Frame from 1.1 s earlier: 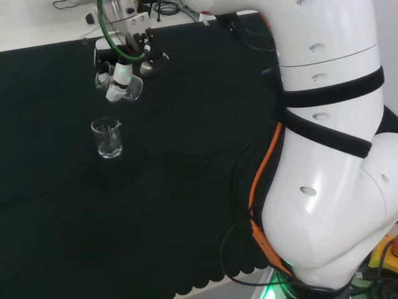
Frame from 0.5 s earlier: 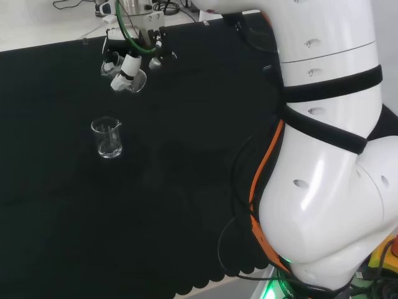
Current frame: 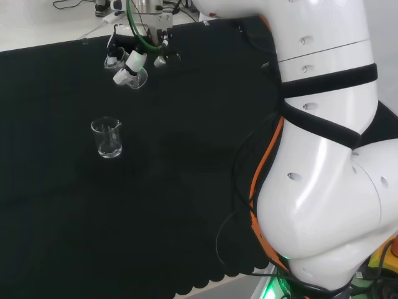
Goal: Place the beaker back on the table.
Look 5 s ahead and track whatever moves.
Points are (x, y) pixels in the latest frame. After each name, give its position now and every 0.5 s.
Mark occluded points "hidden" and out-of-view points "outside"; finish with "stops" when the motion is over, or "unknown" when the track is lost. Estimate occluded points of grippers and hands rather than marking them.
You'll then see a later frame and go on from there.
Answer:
clear glass beaker: (127, 68) (132, 69) (134, 79) (136, 88) (138, 96) (140, 102) (141, 103) stops
robot's hand: (114, 73) (119, 71) (121, 81) (123, 89) (126, 97) (128, 104) (130, 103) (131, 104) (131, 107) (135, 102) (135, 96)

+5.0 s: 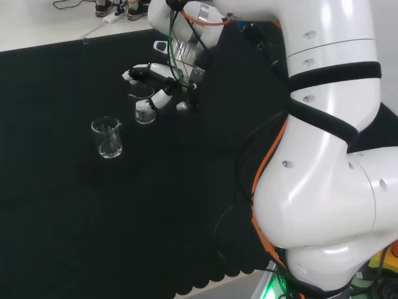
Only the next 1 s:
robot's hand: (135, 96) (141, 88) (153, 87)

